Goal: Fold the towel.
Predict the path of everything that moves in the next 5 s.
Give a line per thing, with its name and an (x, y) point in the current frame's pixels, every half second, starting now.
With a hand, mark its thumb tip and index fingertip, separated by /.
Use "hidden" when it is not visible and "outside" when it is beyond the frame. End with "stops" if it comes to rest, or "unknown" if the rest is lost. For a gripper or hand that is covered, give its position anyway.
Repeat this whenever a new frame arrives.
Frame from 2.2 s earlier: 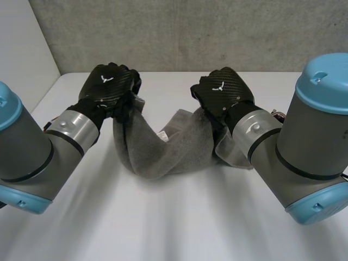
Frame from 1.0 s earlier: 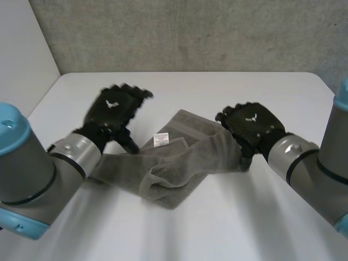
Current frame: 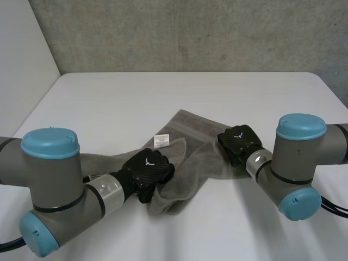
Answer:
gray towel: (171, 160) (171, 161) (170, 161) (169, 160) (164, 153) (160, 148) (163, 153) (166, 158) (167, 159) (167, 159) (169, 148)
left black-gloved robot hand: (145, 200)/(171, 174) (145, 194)/(170, 169) (145, 189)/(169, 165) (142, 176)/(164, 153) (131, 150)/(148, 127) (116, 139)/(131, 116) (107, 159)/(124, 131) (98, 178)/(118, 146) (144, 167)/(173, 136) (156, 168)/(182, 149) (112, 142)/(131, 123)
right black-gloved robot hand: (235, 164)/(221, 142) (229, 169)/(214, 144) (224, 175)/(207, 146) (224, 165)/(207, 137) (240, 137)/(223, 115) (256, 131)/(234, 110) (256, 152)/(232, 130) (256, 172)/(229, 149) (259, 179)/(232, 156) (258, 180)/(231, 157) (267, 148)/(241, 124)

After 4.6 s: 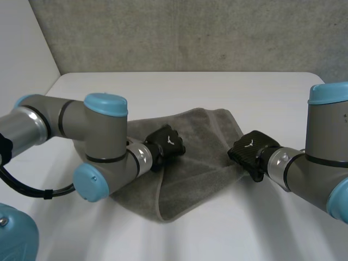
gray towel: (167, 159) (170, 145) (176, 138) (169, 105) (156, 84) (167, 132) (169, 140) (169, 142) stops
left black-gloved robot hand: (157, 169)/(181, 153) (101, 136)/(118, 115) (71, 114)/(82, 92) (64, 87)/(76, 60) (55, 94)/(70, 65) (73, 160)/(83, 141) (76, 164)/(95, 130) (75, 171)/(98, 139) (71, 178)/(94, 155) (68, 177)/(87, 153) (69, 176)/(88, 153)
right black-gloved robot hand: (258, 180)/(231, 157) (269, 140)/(243, 115) (269, 115)/(244, 91) (257, 84)/(234, 60) (256, 87)/(235, 62) (260, 160)/(236, 139) (260, 169)/(235, 147) (261, 171)/(236, 149) (261, 173)/(237, 150) (260, 180)/(239, 157) (270, 178)/(249, 153)

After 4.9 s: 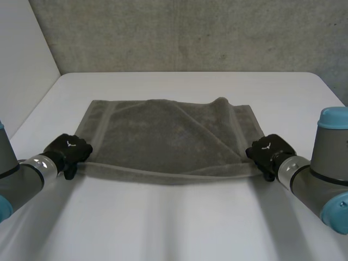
gray towel: (171, 141) (171, 141) (172, 140) (174, 138) (175, 141) (175, 144) (176, 147) (176, 147) (190, 148) (206, 151) (200, 152)
left black-gloved robot hand: (69, 177)/(88, 154) (68, 173)/(86, 150) (62, 164)/(78, 142) (37, 140)/(51, 116) (57, 137)/(70, 105) (77, 134)/(89, 95) (91, 136)/(102, 90) (89, 153)/(99, 102) (91, 159)/(99, 106) (94, 151)/(102, 97) (102, 147)/(111, 92)
right black-gloved robot hand: (270, 179)/(249, 154) (274, 172)/(251, 146) (283, 163)/(259, 135) (315, 147)/(285, 117) (300, 137)/(274, 103) (284, 127)/(263, 88) (273, 132)/(253, 91) (276, 168)/(256, 135) (303, 165)/(287, 140) (271, 134)/(252, 109) (210, 138)/(187, 103)

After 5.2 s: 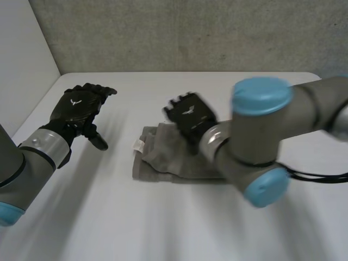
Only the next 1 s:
left black-gloved robot hand: (105, 148)/(116, 92) (113, 152)/(125, 95) (110, 137)/(118, 78)
right black-gloved robot hand: (192, 152)/(166, 111) (251, 181)/(231, 151) (188, 173)/(175, 145)

